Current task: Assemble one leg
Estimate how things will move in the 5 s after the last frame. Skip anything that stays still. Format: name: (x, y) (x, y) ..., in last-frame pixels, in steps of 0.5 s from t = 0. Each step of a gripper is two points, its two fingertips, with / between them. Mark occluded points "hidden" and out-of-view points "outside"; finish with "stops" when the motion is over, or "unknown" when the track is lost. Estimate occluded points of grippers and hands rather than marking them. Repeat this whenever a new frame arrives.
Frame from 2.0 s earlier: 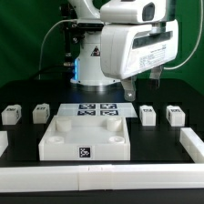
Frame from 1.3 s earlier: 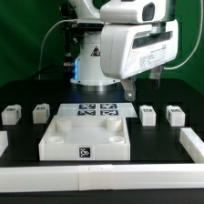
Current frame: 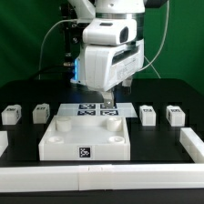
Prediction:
white square tabletop: (86, 137) (86, 137) (86, 137) (86, 137) (86, 137) (87, 137) (89, 135) (87, 136) (100, 140) (113, 143) (135, 148)
gripper: (111, 106)/(124, 96) (111, 107)/(119, 96) (104, 109)/(106, 97) (102, 113)/(102, 100) (97, 121)/(97, 107) (97, 127)/(97, 113) (97, 122)/(97, 118) (97, 121)/(97, 119) (99, 121)/(99, 120) (121, 126)/(121, 125) (142, 133)/(141, 131)

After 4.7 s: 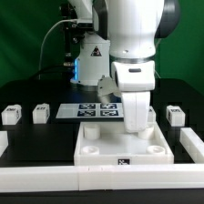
white square tabletop: (122, 146) (144, 149) (148, 150) stops
gripper: (130, 130)/(130, 128) (148, 133)/(148, 132) (152, 133)/(151, 132) (152, 134)/(151, 132) (153, 141)/(148, 126) (153, 141)/(148, 126) (154, 126)/(152, 113) (155, 119)/(155, 107) (148, 119)/(164, 109) (158, 116)/(184, 110) (170, 116)/(196, 111)

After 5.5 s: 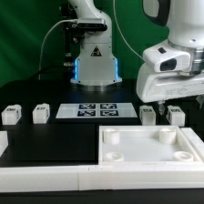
white table leg with tags: (175, 116) (175, 116) (175, 116) (175, 116) (175, 116) (175, 116) (175, 115) (175, 112) (174, 100) (173, 90) (171, 93)
gripper: (167, 114)/(194, 110) (166, 113)/(192, 109) (164, 114)/(190, 111) (165, 113)/(190, 110) (165, 117)/(190, 114) (165, 118)/(189, 115) (171, 117)/(182, 116) (171, 117)/(182, 116) (172, 100)/(184, 99) (171, 91)/(183, 90) (175, 96)/(187, 95)

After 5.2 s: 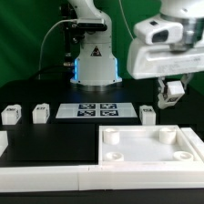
white table leg with tags: (171, 94) (166, 95) (161, 92) (160, 92) (156, 96) (153, 99) (162, 106) (188, 106) (190, 107) (187, 117) (186, 122)
gripper: (166, 92)/(178, 90) (160, 91)/(172, 89) (154, 88)/(166, 86) (153, 87)/(166, 85) (147, 91)/(160, 89) (145, 91)/(159, 90) (152, 96)/(167, 95) (181, 99)/(197, 96) (181, 100)/(197, 97) (177, 108)/(193, 105) (178, 116)/(194, 113)

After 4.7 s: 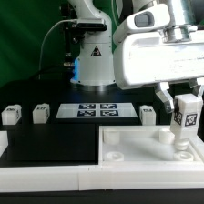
white table leg with tags: (186, 121) (187, 124) (188, 126) (188, 130) (188, 134) (188, 136) stops
gripper: (177, 111)/(192, 109) (180, 116)/(195, 114) (178, 117)/(194, 115) (180, 119)/(195, 116) (179, 125)/(194, 122) (180, 128)/(195, 125) (175, 128)/(200, 124) (171, 125)/outside (176, 113)/outside (172, 113)/outside (171, 113)/(202, 104)

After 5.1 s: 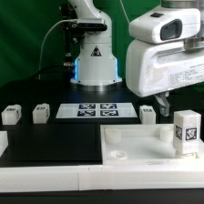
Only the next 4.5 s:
gripper: (171, 113)/(202, 104) (166, 121)/(200, 112) (167, 126)/(200, 116) (174, 123)/(188, 119) (175, 122)/(192, 120) (179, 120)/(198, 122) (185, 118)/(201, 123) (181, 117)/outside (172, 119)/outside (173, 124)/outside

